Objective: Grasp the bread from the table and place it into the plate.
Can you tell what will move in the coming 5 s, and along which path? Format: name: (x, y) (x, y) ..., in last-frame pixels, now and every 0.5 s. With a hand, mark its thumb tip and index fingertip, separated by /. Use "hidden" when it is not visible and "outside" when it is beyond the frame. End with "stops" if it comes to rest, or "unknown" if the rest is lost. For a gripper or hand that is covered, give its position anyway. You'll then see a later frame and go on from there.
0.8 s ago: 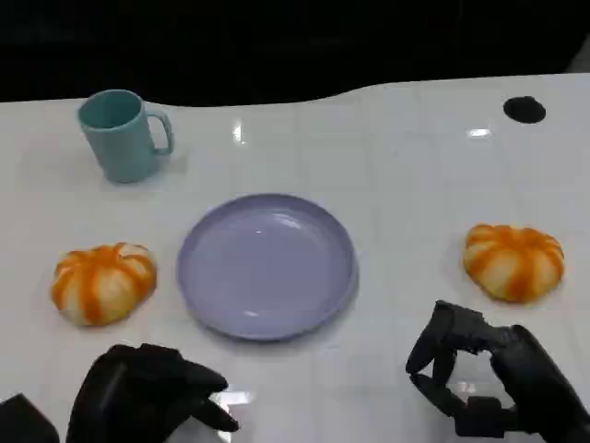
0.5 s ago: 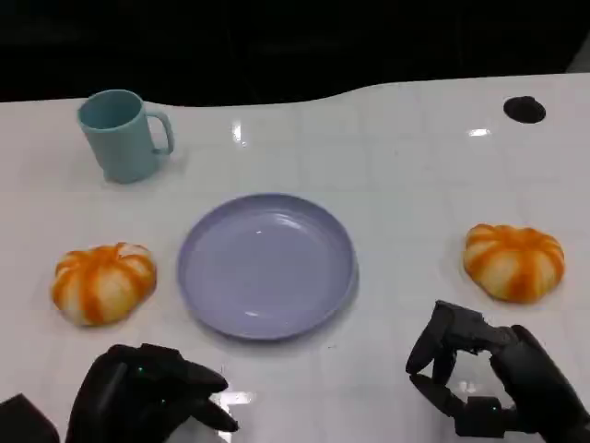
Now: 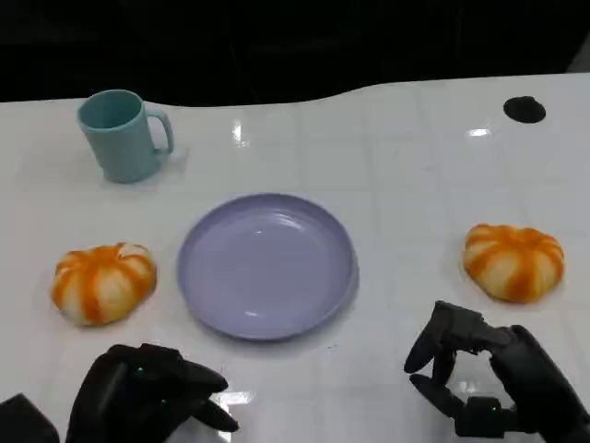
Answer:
orange-striped round bread: (513, 262) (513, 262) (513, 262) (513, 262) (514, 261) (517, 259) (517, 259) (502, 259) (466, 236) (410, 240) (350, 237)
right robot hand: (411, 377)/(407, 370) (441, 349)/(420, 315) (476, 326)/(445, 259) (505, 314)/(475, 222) (513, 309)/(483, 220) (513, 306)/(488, 225) (512, 303)/(490, 233) (501, 296)/(476, 244) (465, 280)/(443, 231) (414, 289)/(390, 241) (356, 285)/(333, 236)

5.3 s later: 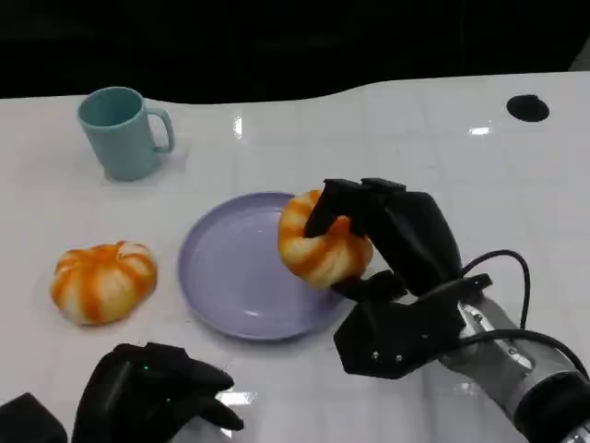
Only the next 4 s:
orange-striped round bread: (325, 239) (274, 271) (263, 288) stops
right robot hand: (330, 285)/(307, 234) (309, 285)/(269, 217) (318, 311)/(281, 228) (371, 316)/(340, 252) (415, 322)/(388, 278) (419, 338)/(397, 310) (423, 354)/(407, 342) (426, 359)/(412, 355) (428, 357)/(414, 353)

